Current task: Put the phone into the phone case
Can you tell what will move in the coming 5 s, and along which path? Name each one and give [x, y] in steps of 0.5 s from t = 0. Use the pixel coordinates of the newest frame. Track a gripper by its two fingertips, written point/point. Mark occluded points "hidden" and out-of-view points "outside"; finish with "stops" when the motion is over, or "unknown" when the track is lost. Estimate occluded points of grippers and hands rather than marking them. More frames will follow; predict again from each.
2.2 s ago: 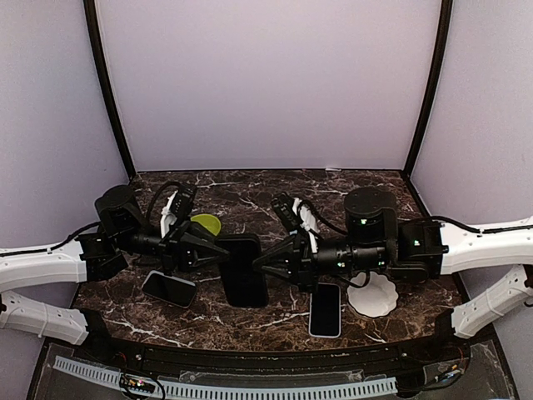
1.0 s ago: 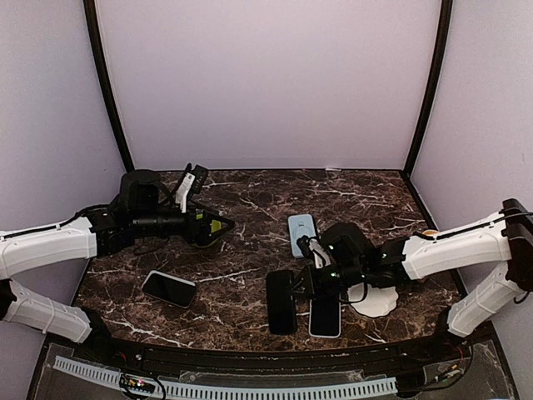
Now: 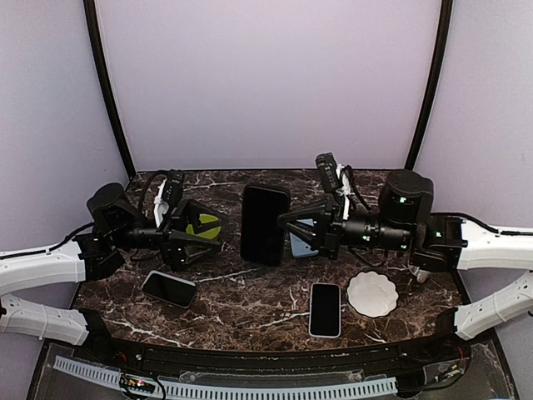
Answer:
black phone in black case: [264, 225] [242, 229] [237, 232] [238, 236] [239, 239] [237, 246] [236, 245] [234, 242] [233, 240] [262, 270] [288, 303]
robot's left gripper: [227, 219]/[220, 247] [232, 238]/[227, 251] [233, 247]/[232, 250] [233, 249]/[232, 252] [233, 248]/[231, 254] [233, 249]/[232, 252] [233, 249]/[232, 252] [229, 247]/[228, 250] [229, 242]/[228, 245] [221, 205]/[229, 225] [216, 211]/[230, 225]
robot's right gripper: [279, 220]/[280, 218] [253, 227]/[254, 224] [246, 228]/[253, 204] [239, 214]/[248, 192] [242, 210]/[243, 207] [237, 220]/[240, 210] [250, 218]/[251, 216] [249, 228]/[254, 215] [244, 234]/[245, 232] [271, 252]/[273, 252] [299, 297]/[300, 298]

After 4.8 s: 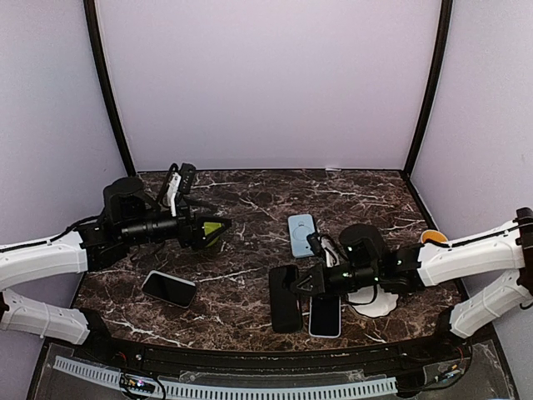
black phone in black case: [286, 298] [291, 308] stops
light blue phone case: [303, 235] [303, 235] [303, 235] [303, 235] hidden [303, 235] [303, 235] [303, 235] [304, 234] [299, 229] [280, 212]
robot's left gripper: [216, 209]/[230, 223] [216, 212]/[230, 225] [216, 212]/[230, 225] [214, 213]/[230, 226] [192, 215]/[220, 223] [174, 232]/[203, 237] [175, 229]/[204, 236] [178, 228]/[207, 235] [179, 228]/[208, 236] [188, 222]/[211, 230] [219, 185]/[231, 192]
robot's right gripper: [292, 287]/[294, 287] [298, 296]/[302, 298] [294, 288]/[305, 292] [287, 249]/[306, 251] [285, 242]/[321, 233] [291, 238]/[322, 232] [286, 235]/[313, 229] [291, 238]/[321, 231] [295, 239]/[316, 234] [286, 228]/[308, 221] [251, 207]/[275, 196]

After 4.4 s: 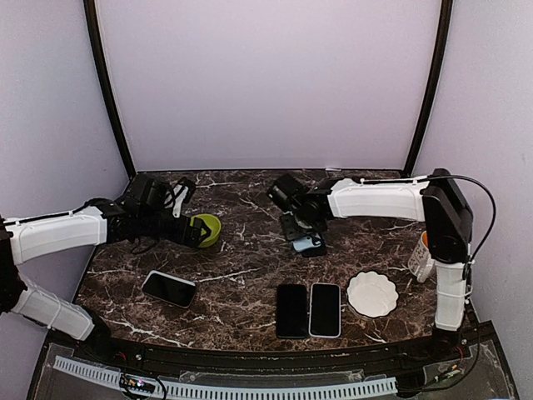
light blue phone case: [301, 231] [282, 214] [263, 197] [244, 187] [231, 208] [232, 233] [242, 250] [251, 259] [257, 270] [247, 289] [250, 298]
robot's left gripper: [185, 225]/[210, 233] [214, 185]/[227, 191] [229, 180]/[236, 184] [236, 183]/[237, 184] [219, 199]/[220, 201] [233, 254]/[233, 257] [234, 257]/[234, 260] [243, 235]/[243, 277] [209, 209]/[226, 242] [198, 201]/[221, 226] [197, 201]/[221, 225]
robot's right gripper: [290, 230]/[312, 224] [254, 211]/[278, 200] [235, 208]/[259, 193] [234, 210]/[260, 192] [241, 234]/[263, 206] [260, 197]/[286, 196] [242, 237]/[256, 238] [266, 237]/[267, 237] [266, 263]/[267, 264] [260, 283]/[261, 283] [257, 296]/[268, 299]

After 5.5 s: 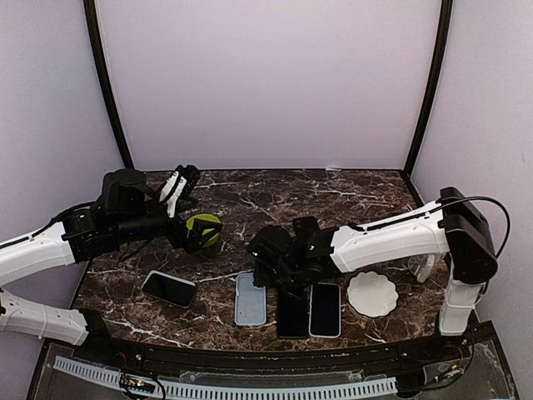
light blue phone case: [251, 298] [251, 298] [251, 300] [252, 307] [256, 310] stops
robot's left gripper: [197, 203]/[221, 227] [198, 203]/[221, 227] [198, 204]/[221, 228] [198, 204]/[221, 228] [198, 204]/[221, 227] [198, 204]/[221, 227] [197, 208]/[222, 228] [155, 245]/[177, 239] [146, 263]/[165, 254] [147, 279]/[159, 271] [158, 281]/[167, 276]
robot's right gripper: [256, 273]/[273, 275] [259, 277]/[269, 277] [263, 286]/[268, 287] [264, 293]/[265, 293] [268, 295]/[270, 295] [268, 294]/[272, 295] [257, 285]/[272, 284] [178, 272]/[204, 252] [166, 293]/[186, 270] [168, 306]/[186, 281] [177, 309]/[194, 282]

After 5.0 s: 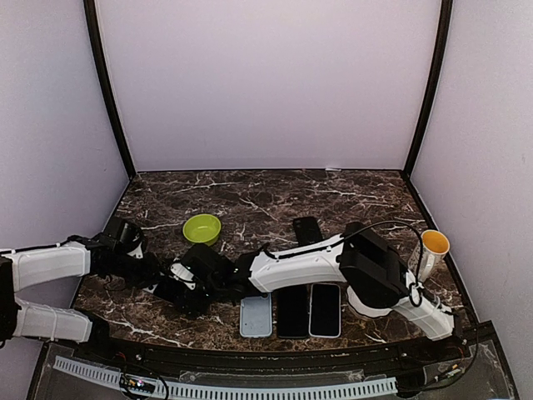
purple phone with black screen: [179, 292] [192, 296] [201, 301] [201, 300] [201, 300] [204, 296] [223, 267] hidden hidden [220, 287] [218, 269]
robot's left gripper: [158, 281]/[167, 276] [175, 280]/[183, 277] [175, 280]/[187, 276] [149, 265]/[166, 255] [144, 247]/[162, 238] [143, 233]/[162, 228] [156, 225]/[176, 221] [160, 228]/[180, 223] [159, 221]/[180, 218] [175, 221]/[190, 220] [172, 207]/[175, 204]
robot's right gripper: [177, 309]/[194, 282] [192, 309]/[210, 281] [183, 303]/[203, 277] [190, 309]/[210, 284] [189, 308]/[203, 288] [191, 304]/[207, 285] [208, 257]/[237, 251] [224, 281]/[254, 282] [233, 297]/[263, 296] [216, 303]/[244, 284] [217, 278]/[233, 244]

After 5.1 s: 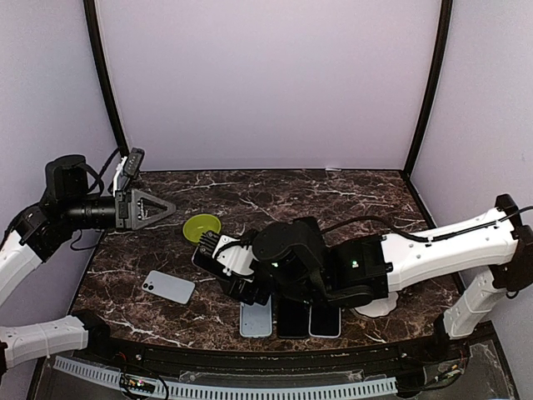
purple phone with black screen: [218, 266] [210, 260] [204, 251] [205, 221] [209, 191] [222, 160] [234, 132] [247, 119] [254, 118] [256, 119] [258, 132]
robot's left gripper: [174, 212]/[176, 209] [189, 240]/[190, 240] [194, 250]/[194, 250] [190, 240]/[190, 241] [198, 185]/[200, 187] [226, 166]/[227, 168] [214, 142]/[216, 144] [236, 142]/[238, 143] [238, 139]/[240, 140] [240, 141]/[242, 143] [241, 157]/[244, 159]
robot's right gripper: [218, 278]/[233, 243] [207, 273]/[220, 238] [202, 269]/[214, 233] [217, 266]/[238, 220] [280, 176]/[315, 169] [293, 145]/[322, 151] [264, 146]/[286, 153] [260, 101]/[267, 123] [254, 108]/[262, 137] [249, 106]/[252, 130] [249, 121]/[255, 141]

